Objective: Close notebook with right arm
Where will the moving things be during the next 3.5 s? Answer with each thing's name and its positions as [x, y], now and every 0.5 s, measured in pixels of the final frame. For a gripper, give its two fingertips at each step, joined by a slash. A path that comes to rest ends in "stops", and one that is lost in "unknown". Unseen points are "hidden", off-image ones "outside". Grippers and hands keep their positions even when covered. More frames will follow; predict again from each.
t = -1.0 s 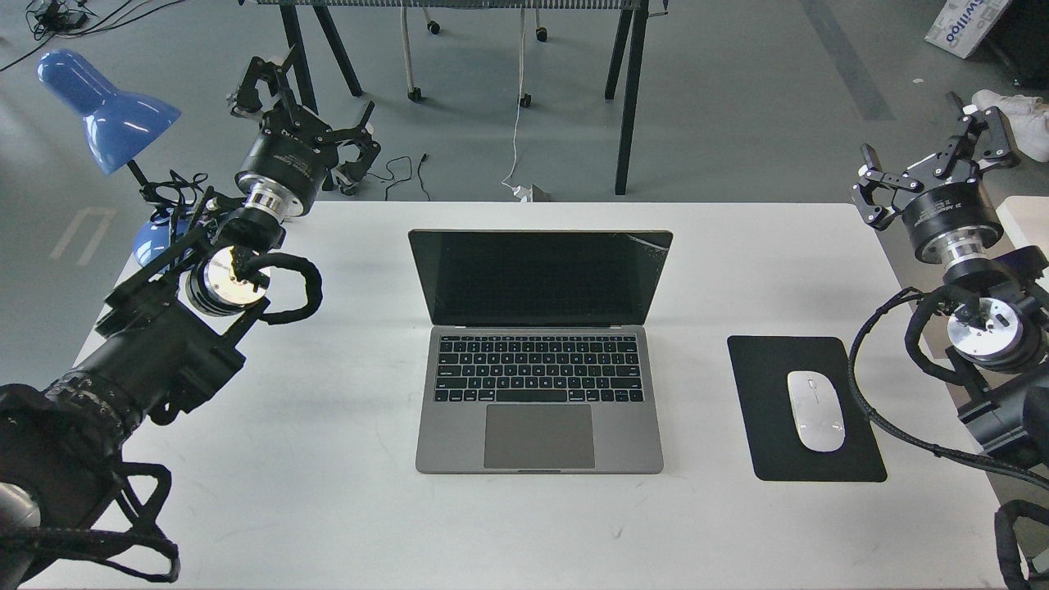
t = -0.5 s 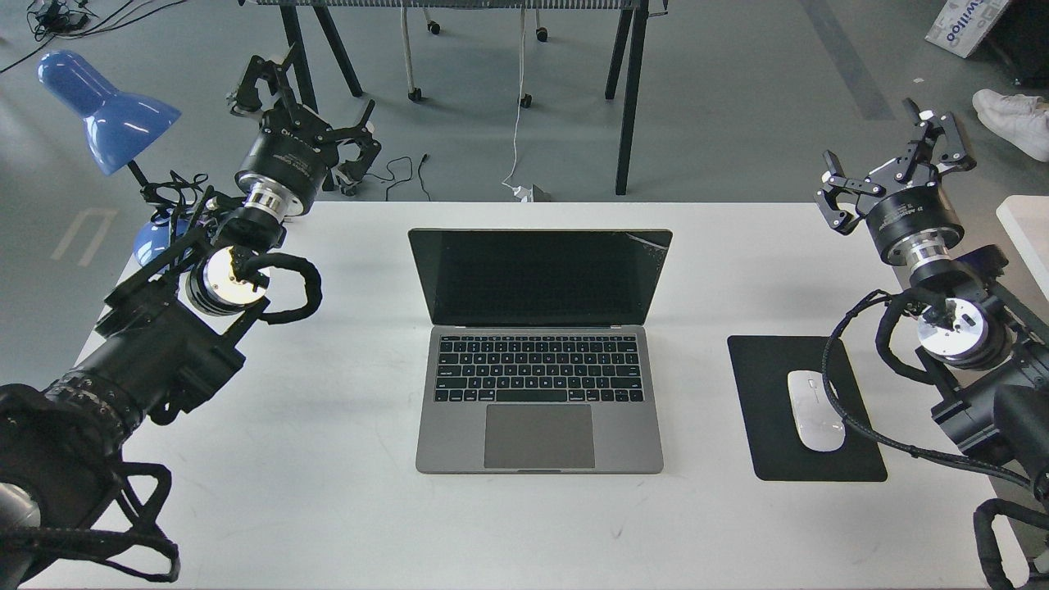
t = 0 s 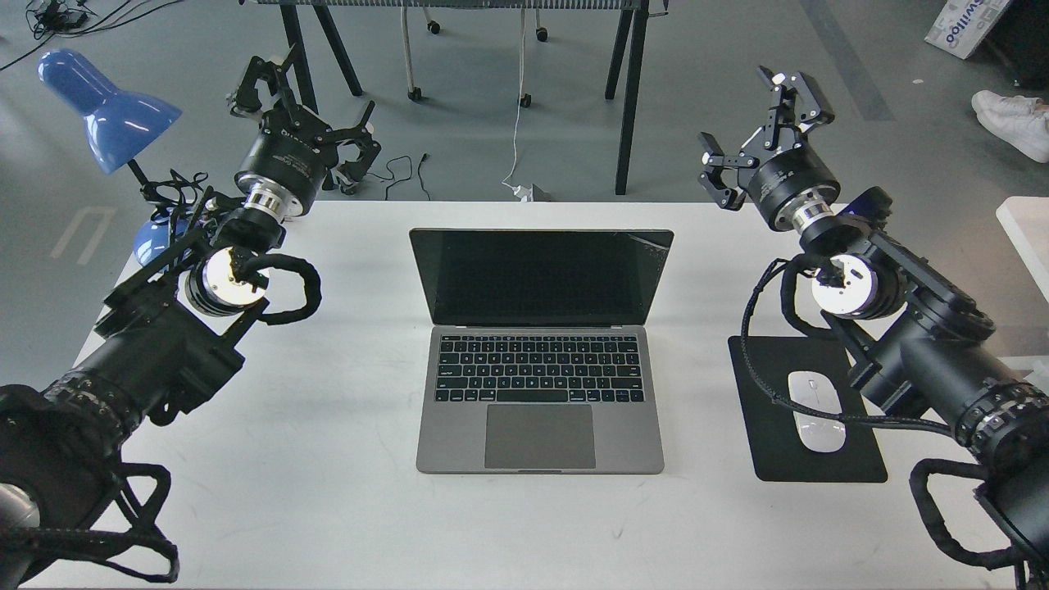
grey laptop: [539, 351] [539, 365] [539, 384] [539, 398] stops
robot's right gripper: [722, 75]/[674, 136] [654, 119]/[615, 180] [630, 191]/[603, 253] [599, 284]/[598, 342] [590, 327]/[601, 380] [593, 328]/[604, 380] [595, 331]/[607, 382] [744, 104]/[705, 169]

